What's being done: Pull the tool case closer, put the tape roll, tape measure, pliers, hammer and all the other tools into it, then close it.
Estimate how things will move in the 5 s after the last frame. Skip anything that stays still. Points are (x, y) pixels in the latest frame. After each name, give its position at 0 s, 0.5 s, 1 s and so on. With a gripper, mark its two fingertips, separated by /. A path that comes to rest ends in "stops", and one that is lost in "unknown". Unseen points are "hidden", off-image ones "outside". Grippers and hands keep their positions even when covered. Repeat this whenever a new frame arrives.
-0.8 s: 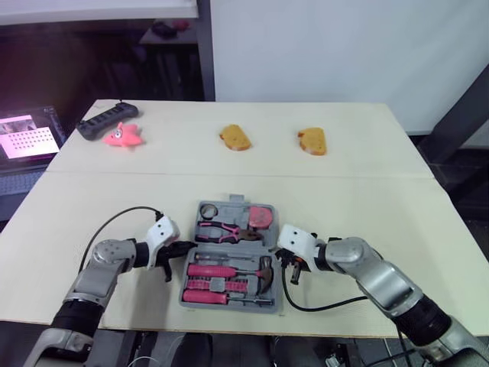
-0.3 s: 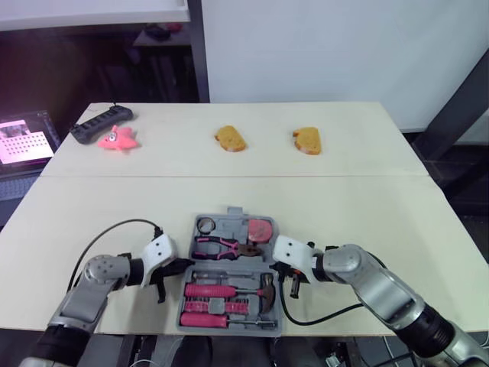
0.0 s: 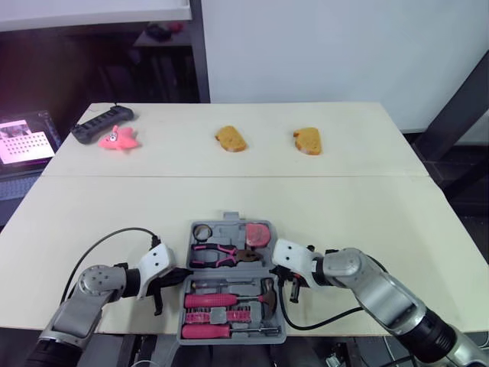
grey tool case: (231, 282) (233, 276) (234, 272) (236, 274) (235, 274) (234, 274) (232, 274) (232, 274) stops
left gripper: (193, 271)/(193, 273) (196, 264)/(196, 266) (198, 260)/(197, 263) (200, 260)/(199, 262) (199, 260)/(198, 263) (187, 262)/(186, 264) (167, 264)/(167, 266) (183, 277)/(183, 279) (200, 290)/(199, 293) (209, 298)/(208, 301) (208, 299)/(207, 302)
right gripper: (270, 270)/(270, 272) (271, 266)/(271, 268) (271, 262)/(271, 264) (273, 265)/(273, 267) (273, 266)/(273, 268) (282, 262)/(282, 264) (298, 255)/(298, 258) (287, 246)/(288, 249) (276, 237)/(279, 240) (262, 227)/(267, 232) (251, 220)/(258, 226)

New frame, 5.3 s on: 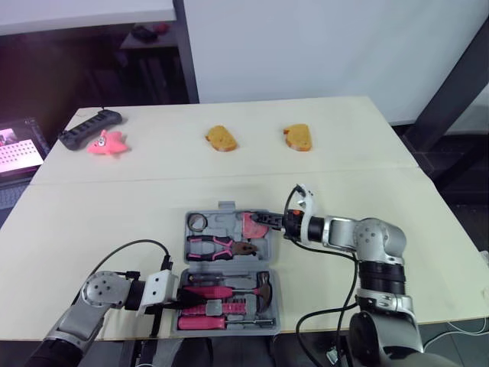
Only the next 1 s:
grey tool case: (227, 274) (225, 273) (225, 290)
left gripper: (207, 300)/(206, 302) (200, 290)/(199, 292) (158, 282)/(157, 285)
right gripper: (251, 217)/(257, 222) (248, 222)/(253, 219) (269, 265)/(269, 236)

